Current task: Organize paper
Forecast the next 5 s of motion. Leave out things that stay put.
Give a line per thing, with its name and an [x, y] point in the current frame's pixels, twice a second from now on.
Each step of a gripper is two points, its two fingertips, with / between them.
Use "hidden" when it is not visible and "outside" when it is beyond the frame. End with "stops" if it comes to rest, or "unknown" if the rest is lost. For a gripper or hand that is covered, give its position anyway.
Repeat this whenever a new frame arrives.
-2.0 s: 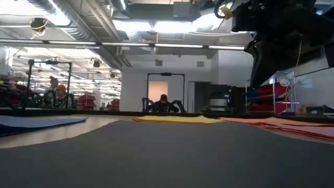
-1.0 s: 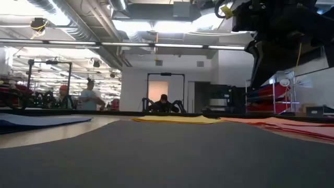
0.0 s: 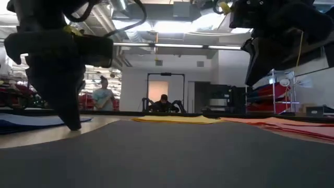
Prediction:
left gripper: [78, 128]/[73, 130] [58, 128]/[52, 129] [25, 122]/[18, 123] outside outside outside outside outside outside outside outside
right gripper: [248, 86]/[246, 84] [248, 86]/[246, 84] [248, 86]/[245, 84] [246, 85]/[243, 83] [242, 84]/[239, 82] stops

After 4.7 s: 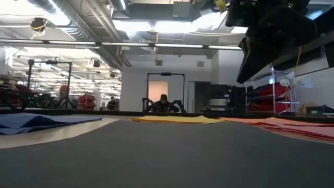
stack of blue paper: [39, 123] [39, 123] [39, 123] [39, 123] [39, 122] [40, 122] [40, 122] [40, 122] [42, 122] [44, 123] [46, 123]
left gripper: outside outside [20, 112]/[13, 113] [4, 126]/[0, 127] [7, 132]/[0, 133] [22, 121]/[13, 121] [72, 55]/[65, 55] [71, 74]/[66, 74] [61, 99]/[56, 99] [55, 116]/[48, 116] [57, 117]/[52, 117]
right gripper: [241, 84]/[237, 81] [241, 84]/[237, 81] [240, 84]/[237, 81] [240, 84]/[236, 81] [240, 84]/[236, 81] [240, 84]/[236, 81] [242, 71]/[238, 68] [241, 50]/[238, 48] [241, 46]/[238, 44] stops

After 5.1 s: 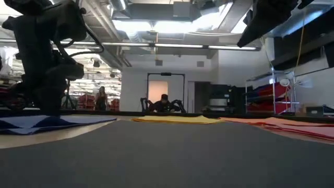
left gripper: [58, 117]/[52, 118] [66, 112]/[61, 113] [84, 95]/[81, 96] [134, 30]/[133, 32] [129, 14]/[127, 17] outside outside outside outside outside outside
right gripper: [240, 48]/[237, 45] [241, 50]/[238, 48] [250, 56]/[247, 53] [262, 29]/[260, 26] [256, 11]/[255, 8] [210, 21]/[208, 18] [162, 33]/[160, 30] [123, 59]/[121, 57] [110, 91]/[108, 89] [110, 110]/[107, 108] [107, 116]/[104, 114]

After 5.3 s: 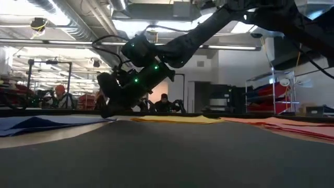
right gripper: [104, 119]/[102, 116] [98, 104]/[96, 102] [102, 106]/[100, 104] [106, 107]/[104, 105] [108, 110]/[106, 108] [103, 118]/[101, 116] [99, 116]/[97, 114] [94, 114]/[92, 112] [91, 109]/[89, 107] [95, 113]/[93, 111] [95, 118]/[93, 116]

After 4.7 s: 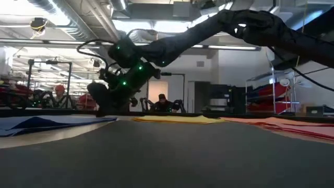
left gripper: outside outside outside outside [28, 14]/[24, 16] [86, 18]/[83, 20] [101, 48]/[98, 50] [106, 74]/[103, 76] [111, 100]/[108, 101] [114, 121]/[111, 122] [109, 121]/[105, 122]
right gripper: [98, 118]/[95, 116] [93, 118]/[91, 116] [89, 113]/[87, 111] [86, 100]/[84, 98] [102, 83]/[100, 80] [120, 29]/[118, 26] [192, 45]/[190, 42] [203, 43]/[201, 40] [214, 40]/[212, 38] [223, 39]/[220, 36] [224, 40]/[221, 37]

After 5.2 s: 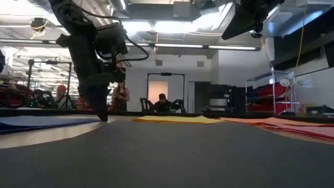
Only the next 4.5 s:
left gripper: [107, 121]/[103, 122] [104, 120]/[101, 121] [102, 120]/[98, 121] [102, 113]/[98, 114] [112, 82]/[109, 83] [123, 50]/[121, 52] [126, 23]/[125, 26] [103, 18]/[102, 20] [90, 20]/[89, 23] [89, 26]/[87, 30]
right gripper: [224, 40]/[222, 38] [224, 40]/[222, 38] [224, 40]/[222, 38] [227, 39]/[224, 36] [239, 34]/[236, 31] [250, 28]/[249, 25] [262, 23]/[261, 20] [276, 18]/[274, 15] [274, 30]/[272, 27] [270, 44]/[268, 41]

